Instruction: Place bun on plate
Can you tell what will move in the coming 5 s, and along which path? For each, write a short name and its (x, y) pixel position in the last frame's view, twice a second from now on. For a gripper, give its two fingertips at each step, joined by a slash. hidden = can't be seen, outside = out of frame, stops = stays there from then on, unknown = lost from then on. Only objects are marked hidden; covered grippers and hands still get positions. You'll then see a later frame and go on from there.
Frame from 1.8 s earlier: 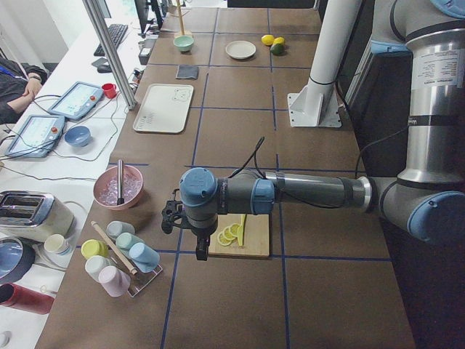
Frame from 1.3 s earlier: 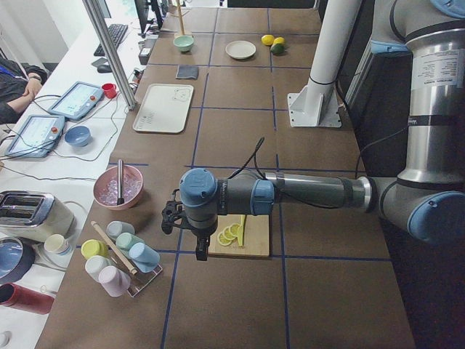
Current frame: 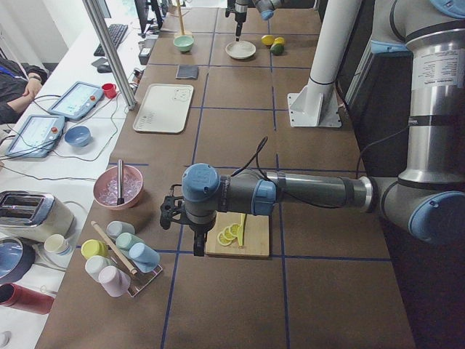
round cream plate: (240, 49) (240, 49) (240, 49) (240, 49) (240, 50) (237, 68) (233, 86) (231, 100) (232, 102) (232, 103) (232, 105)
robot's left gripper: (201, 251)/(204, 223) (200, 250)/(204, 223) (200, 250)/(203, 223) (199, 249)/(203, 222) (198, 249)/(202, 222) (197, 249)/(202, 222) (197, 249)/(202, 222) (197, 249)/(202, 222) (197, 250)/(202, 223) (196, 246)/(201, 220) (195, 220)/(198, 196)
robot's right gripper: (237, 41)/(239, 36) (242, 45)/(243, 39) (243, 45)/(244, 41) (243, 44)/(244, 43) (241, 41)/(241, 40) (231, 50)/(231, 50) (234, 77)/(234, 77) (236, 92)/(236, 92) (238, 94)/(238, 94) (235, 93)/(238, 90) (229, 80)/(233, 77)

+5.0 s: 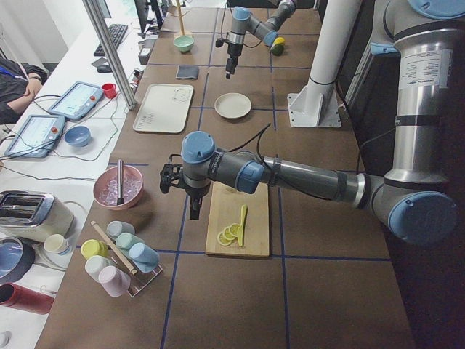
robot's left gripper: (195, 218)/(198, 194) (210, 192)/(212, 171) (227, 184)/(227, 166) (229, 187)/(229, 170) (229, 190)/(229, 173) (233, 191)/(233, 175) (235, 192)/(235, 177) (235, 193)/(236, 181) (235, 191)/(235, 179) (235, 191)/(235, 180) (234, 187)/(234, 182)
robot's right gripper: (228, 80)/(232, 76) (219, 64)/(222, 59) (213, 50)/(215, 44) (212, 37)/(212, 30) (213, 28)/(212, 21) (214, 24)/(214, 17) stops

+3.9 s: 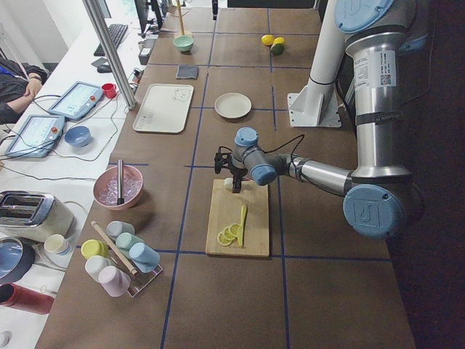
small white bun: (231, 184) (231, 182) (230, 180) (230, 166) (230, 139) (230, 112) (233, 105) stops
robot's left gripper: (235, 192)/(235, 179) (235, 192)/(235, 180) (234, 188)/(234, 183) (232, 181)/(232, 177) (226, 148)/(226, 145) (233, 115)/(233, 112) (237, 105)/(237, 102) (238, 103)/(237, 100) (237, 106)/(237, 103) (238, 109)/(237, 101) (235, 104)/(234, 94)
robot's right gripper: (215, 21)/(214, 14) (216, 21)/(215, 14) (216, 21)/(215, 14) (216, 21)/(216, 13) (219, 13)/(218, 6) (228, 4)/outside stops

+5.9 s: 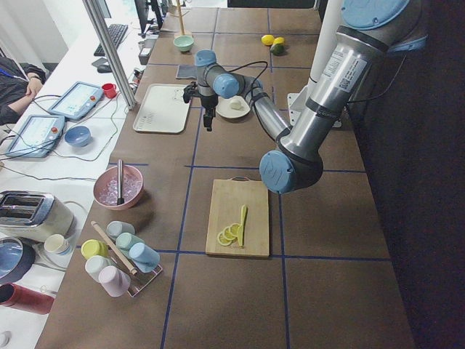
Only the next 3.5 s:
robot's left gripper: (211, 130)/(215, 117) (193, 167)/(201, 151) (193, 217)/(202, 196) (206, 249)/(211, 223) (215, 259)/(220, 233) stops

